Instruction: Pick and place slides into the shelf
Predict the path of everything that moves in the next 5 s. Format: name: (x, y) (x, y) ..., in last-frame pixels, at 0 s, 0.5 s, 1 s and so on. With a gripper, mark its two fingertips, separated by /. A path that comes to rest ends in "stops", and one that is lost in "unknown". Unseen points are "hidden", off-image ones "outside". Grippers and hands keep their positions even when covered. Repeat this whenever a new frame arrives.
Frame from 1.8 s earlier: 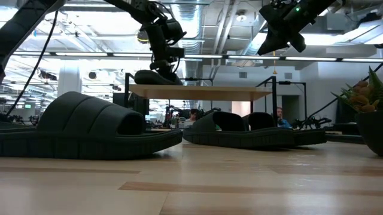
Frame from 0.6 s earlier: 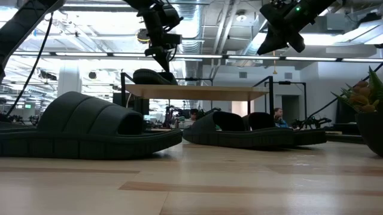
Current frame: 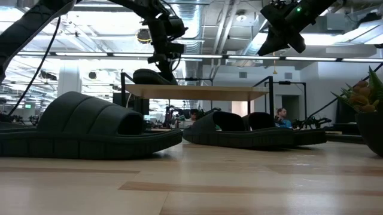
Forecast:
black slide sandal: (154, 78) (154, 78) (153, 77) (153, 76) (153, 76) (150, 76) (146, 75) (144, 75) (142, 75) (132, 75) (132, 75)
wooden shelf with black frame: (197, 97) (197, 97) (197, 97) (197, 97) (197, 97) (195, 97) (193, 97) (191, 97) (190, 97) (183, 97) (183, 97)
robot's left gripper: (170, 81)/(170, 81) (166, 84)/(166, 84) (158, 83)/(158, 83) (159, 69)/(159, 69) (190, 62)/(190, 62) (176, 82)/(176, 82) (166, 76)/(166, 76) (175, 69)/(175, 69) (165, 80)/(165, 80) (152, 78)/(152, 78) (179, 46)/(179, 46)

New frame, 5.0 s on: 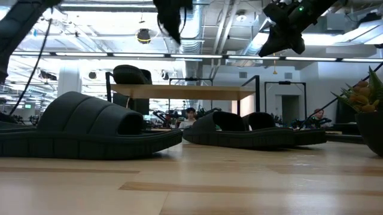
robot's left gripper: (179, 46)/(179, 46) outside outside outside outside outside (120, 12)/(120, 12) (118, 13)/(118, 13) (112, 3)/(112, 3) (110, 6)/(110, 6) (111, 8)/(111, 8)
robot's right gripper: (259, 56)/(259, 56) (264, 53)/(264, 53) (272, 40)/(272, 40) (269, 30)/(269, 30) (270, 29)/(270, 29) (272, 52)/(272, 52) (265, 87)/(265, 87) (250, 99)/(250, 99) (236, 107)/(238, 109) (231, 111)/(231, 108) (233, 123)/(232, 119)

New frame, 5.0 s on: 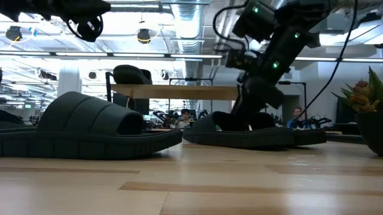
black slide sandal: (236, 133) (232, 130) (229, 97) (225, 63) (206, 12) (188, 24) (183, 56) (174, 64) (172, 63) (169, 62) (169, 67)
robot's left gripper: (111, 8)/(111, 8) (110, 11)/(110, 11) (109, 14)/(109, 14) (106, 7)/(106, 7) (99, 3)/(99, 3) (97, 32)/(97, 32) (95, 38)/(95, 38) (97, 42)/(97, 42) (101, 49)/(101, 49) stops
robot's right gripper: (233, 123)/(232, 119) (227, 122)/(227, 122) (228, 107)/(228, 107) (223, 79)/(223, 79) (205, 5)/(205, 5) (194, 17)/(194, 17) (188, 50)/(188, 50) (181, 57)/(181, 57) (180, 56)/(180, 56) (179, 56)/(179, 56) (179, 64)/(179, 64)

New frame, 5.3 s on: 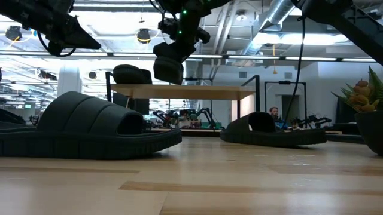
black slide sandal: (168, 70) (167, 69) (166, 72) (163, 76) (162, 78) (162, 78) (163, 78) (164, 78) (165, 77) stops
robot's left gripper: (101, 49)/(101, 49) (101, 49)/(101, 49) (101, 49)/(101, 49) (101, 49)/(101, 49) (101, 48)/(101, 48) (101, 48)/(101, 48) (101, 49)/(101, 49) (101, 49)/(101, 49) (100, 50)/(100, 50) (100, 51)/(100, 51) (97, 56)/(97, 56)
robot's right gripper: (178, 63)/(178, 63) (177, 63)/(177, 63) (177, 64)/(177, 64) (173, 75)/(173, 75) (168, 77)/(170, 76) (168, 76)/(170, 75) (169, 77)/(171, 75) (169, 80)/(174, 77) (169, 78)/(178, 70) (168, 63)/(177, 56) (202, 21)/(208, 18)

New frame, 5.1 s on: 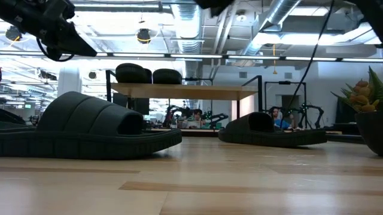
robot's left gripper: (97, 56)/(97, 56) (82, 39)/(82, 39) (104, 30)/(104, 30) (132, 17)/(132, 17) (134, 12)/(134, 12) (135, 11)/(135, 11) (136, 7)/(136, 7) (136, 8)/(136, 8) (136, 8)/(136, 8) (136, 12)/(136, 12) (136, 14)/(136, 14)
robot's right gripper: (212, 18)/(216, 16) (236, 23)/(236, 23) (245, 24)/(245, 24) outside outside (263, 26)/(263, 26) (271, 71)/(271, 71) (272, 104)/(272, 104) (260, 100)/(258, 99) (264, 104)/(258, 99) (268, 126)/(260, 120)

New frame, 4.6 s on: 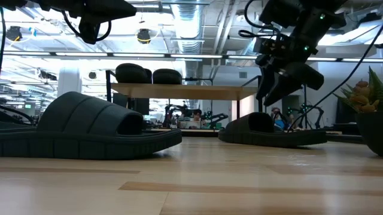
robot's right gripper: (265, 106)/(258, 100) (265, 130)/(258, 123) (259, 126)/(255, 121) (260, 126)/(256, 121) (259, 122)/(256, 117) (255, 117)/(252, 112) (252, 115)/(250, 110) (251, 117)/(249, 113) (251, 118)/(249, 113) (251, 118)/(248, 113) (254, 122)/(247, 111)

